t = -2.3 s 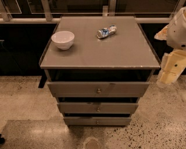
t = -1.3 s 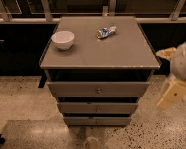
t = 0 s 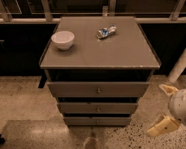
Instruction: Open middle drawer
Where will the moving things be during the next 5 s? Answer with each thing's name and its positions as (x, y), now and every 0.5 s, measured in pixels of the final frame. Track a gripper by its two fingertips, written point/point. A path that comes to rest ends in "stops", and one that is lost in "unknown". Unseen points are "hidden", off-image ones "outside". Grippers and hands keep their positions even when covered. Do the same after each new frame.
robot gripper: (159, 86)/(145, 134) (156, 99)/(137, 137) (152, 112)/(129, 140) (145, 113)/(126, 136) (137, 117)/(127, 129) (133, 121)/(130, 125) (131, 122)/(130, 123) (128, 119)/(127, 121) (124, 113)/(123, 115) (121, 108)/(119, 110) (120, 106)/(119, 107)

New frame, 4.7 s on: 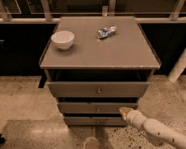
gray wooden drawer with brass knob: (98, 106) (98, 106) (98, 106) (98, 106) (98, 106) (98, 106) (98, 106) (98, 107) (97, 109) (97, 110) (97, 112)
robot gripper: (121, 108)/(119, 109) (120, 105)/(119, 106) (120, 103)/(119, 104) (120, 100)/(119, 102) (120, 100)/(119, 101) (120, 99)/(119, 100) (120, 99)/(119, 100) (118, 100)/(117, 101) (115, 102)/(114, 103) (116, 104)/(115, 105) (119, 107)/(118, 108)

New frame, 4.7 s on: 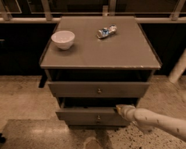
gray wooden drawer with brass knob: (97, 111) (97, 113) (97, 113) (97, 114) (97, 116) (97, 118) (97, 120) stops
robot gripper: (117, 105)/(116, 106) (119, 108)/(118, 109) (120, 109)/(119, 110) (119, 110)/(118, 112) (119, 113)/(118, 114) (119, 116)/(118, 118) (119, 120)/(119, 121) (120, 122)/(119, 124) (121, 120)/(120, 121) (122, 117)/(121, 118) (125, 115)/(119, 118)

